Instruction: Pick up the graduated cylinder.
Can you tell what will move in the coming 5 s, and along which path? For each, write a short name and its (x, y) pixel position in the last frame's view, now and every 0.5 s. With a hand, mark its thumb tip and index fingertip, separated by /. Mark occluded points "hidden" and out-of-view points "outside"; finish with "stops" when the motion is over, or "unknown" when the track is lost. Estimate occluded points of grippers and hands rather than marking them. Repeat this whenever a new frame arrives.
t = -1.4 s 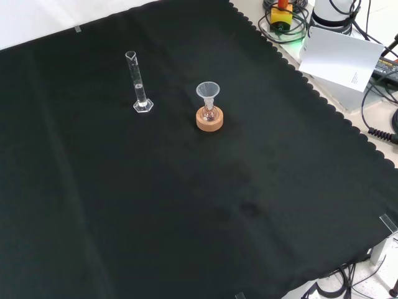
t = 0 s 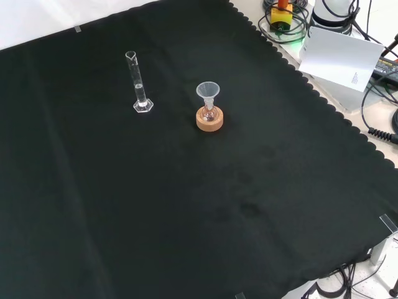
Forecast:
white and black robot hand: outside outside outside (133, 17)/(98, 7) (133, 26)/(99, 18) (133, 35)/(101, 29) (135, 41)/(102, 36) (141, 46)/(107, 42) (146, 59)/(113, 56) (148, 69)/(116, 67) (149, 74)/(119, 74)

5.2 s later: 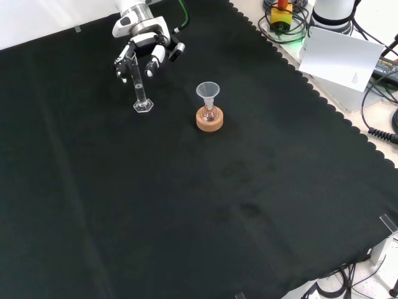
clear glass graduated cylinder: (138, 83) (138, 83) (138, 83) (138, 83) (138, 83) (138, 83) (138, 83) (138, 83) (138, 82) (139, 75) (140, 64)
white and black robot hand: (149, 75)/(119, 75) (149, 78)/(120, 79) (149, 82)/(120, 83) (149, 84)/(121, 85) (148, 85)/(120, 85) (147, 85)/(119, 85) (147, 86)/(122, 86) (146, 86)/(126, 87) (145, 86)/(130, 87) (145, 81)/(132, 83) (148, 71)/(135, 72)

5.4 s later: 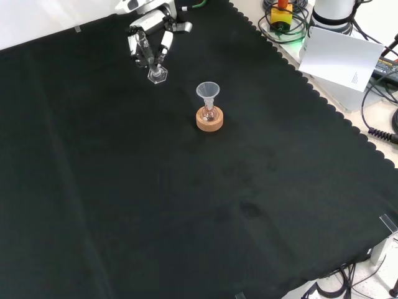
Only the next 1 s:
clear glass graduated cylinder: (150, 57) (167, 54) (180, 49)
white and black robot hand: (156, 66)/(144, 65) (172, 61)/(160, 61) (188, 54)/(175, 55)

